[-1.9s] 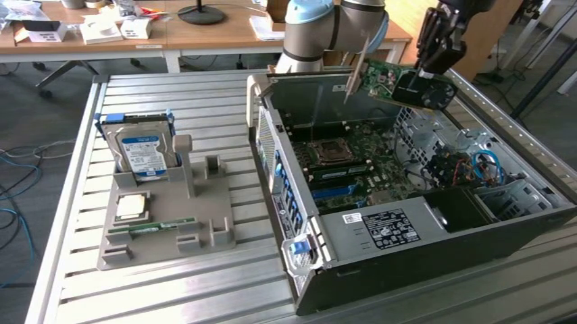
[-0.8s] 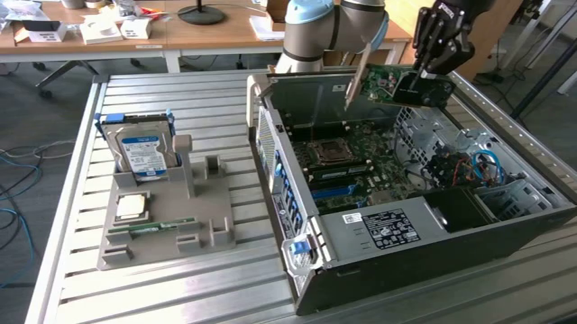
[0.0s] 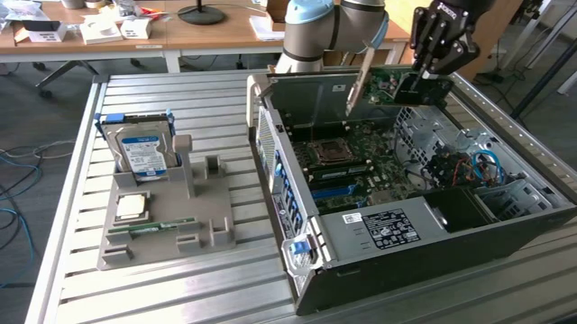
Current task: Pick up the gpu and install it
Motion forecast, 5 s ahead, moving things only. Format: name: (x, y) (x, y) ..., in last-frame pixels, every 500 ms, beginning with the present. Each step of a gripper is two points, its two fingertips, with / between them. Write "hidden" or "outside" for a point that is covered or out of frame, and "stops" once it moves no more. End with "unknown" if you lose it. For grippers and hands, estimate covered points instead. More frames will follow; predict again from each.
green graphics card with black fan: (401, 86) (400, 87) (398, 88) (397, 89) (393, 92) (390, 94) (387, 97) (383, 101) stops
gripper: (413, 81)/(417, 87) (412, 81)/(418, 87) (411, 82)/(417, 88) (407, 82)/(412, 88) (402, 82)/(408, 88) (399, 85)/(404, 91) (396, 89)/(401, 95) (393, 94)/(398, 100) stops

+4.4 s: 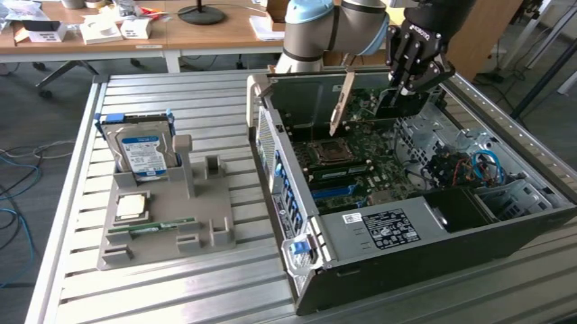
green graphics card with black fan: (381, 103) (381, 103) (381, 104) (380, 107) (379, 109) (378, 112) (377, 113) (376, 115) (376, 117) (375, 119) (372, 124)
gripper: (391, 96)/(396, 103) (391, 96)/(396, 103) (391, 97)/(396, 103) (389, 101)/(394, 107) (388, 104)/(393, 110) (387, 105)/(393, 111) (387, 105)/(392, 112) (387, 107)/(392, 113) (386, 110)/(391, 116) (385, 111)/(390, 117) (382, 118)/(387, 124)

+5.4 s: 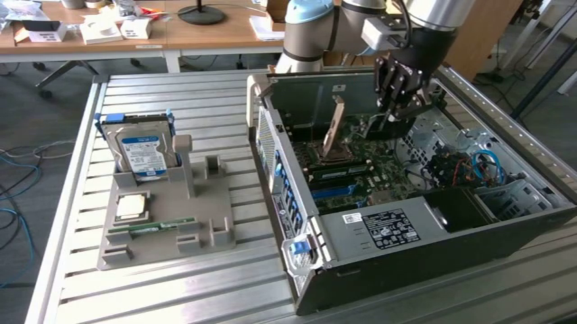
green graphics card with black fan: (370, 128) (367, 132) (365, 136) (362, 140) (360, 142) (358, 144) (356, 147) (355, 149) (353, 152) stops
gripper: (380, 121)/(384, 128) (378, 125)/(382, 131) (375, 129)/(380, 135) (373, 132)/(377, 139) (371, 135)/(376, 141) (370, 137)/(374, 143) (368, 139)/(372, 146) (366, 143)/(370, 149) (365, 144)/(369, 150) (367, 147)/(371, 153) (368, 149)/(372, 155)

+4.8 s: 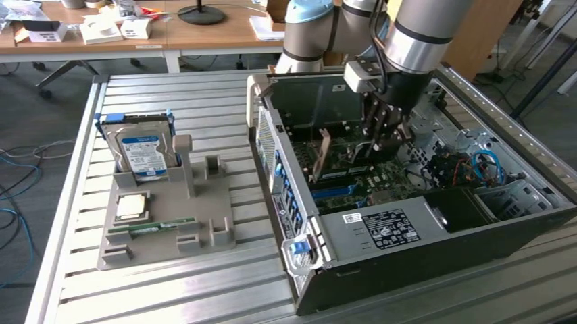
green graphics card with black fan: (355, 156) (354, 156) (352, 157) (350, 158) (348, 159) (346, 160) (344, 161) (343, 162) (342, 163) stops
gripper: (367, 148)/(372, 155) (367, 149)/(371, 155) (363, 150)/(367, 156) (360, 151)/(364, 157) (358, 153)/(362, 160) (357, 156)/(361, 162) (357, 156)/(361, 162) (354, 157)/(358, 163) (354, 158)/(358, 164) stops

